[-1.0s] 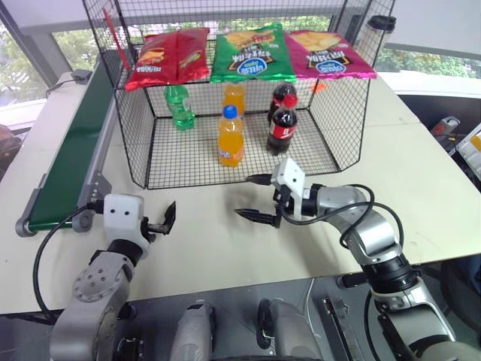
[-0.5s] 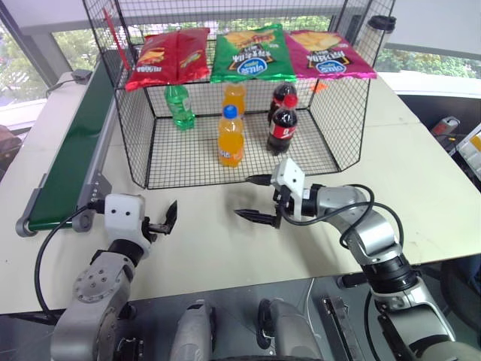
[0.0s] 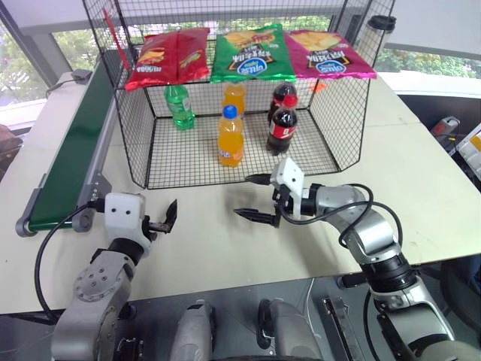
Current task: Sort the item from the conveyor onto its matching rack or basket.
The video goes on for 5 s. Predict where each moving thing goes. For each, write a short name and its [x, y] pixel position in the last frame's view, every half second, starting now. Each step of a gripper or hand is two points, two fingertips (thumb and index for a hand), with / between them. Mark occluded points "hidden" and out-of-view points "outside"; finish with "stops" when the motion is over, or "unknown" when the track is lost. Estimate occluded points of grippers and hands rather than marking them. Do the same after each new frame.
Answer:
green soda bottle with yellow cap: hidden hidden [80, 52] [88, 67] [79, 87] [67, 114] [50, 146] [36, 176] [38, 178] [92, 153] [162, 147]
left gripper: [129, 200]/[177, 199] [132, 201]/[179, 200] [132, 200]/[179, 199] [107, 196]/[155, 194] [53, 180]/[101, 175] [19, 187]/[66, 180] [23, 190]/[71, 185] [32, 179]/[68, 172] [35, 177]/[67, 169] [91, 156]/[128, 152] [156, 151]/[187, 150]
right gripper: [244, 178]/[233, 210] [244, 179]/[233, 211] [244, 180]/[233, 212] [244, 181]/[233, 213] [230, 174]/[222, 212] [227, 180]/[223, 223] [226, 180]/[223, 225] [227, 182]/[224, 225] [231, 183]/[228, 226] [234, 169]/[225, 205] [248, 174]/[238, 206]
human hand: outside outside [87, 40]/[100, 56] [80, 51]/[100, 71] outside outside outside outside outside outside outside

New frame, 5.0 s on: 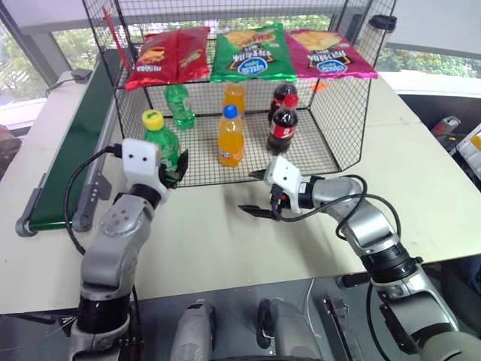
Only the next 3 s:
green soda bottle with yellow cap: [162, 147] [171, 141] [178, 142] [180, 145] stops
left gripper: [156, 151]/[187, 150] [162, 145]/[190, 144] [166, 145]/[197, 144] [163, 149]/[202, 148] [156, 165]/[197, 165] [148, 182]/[192, 183] [141, 196]/[188, 196]

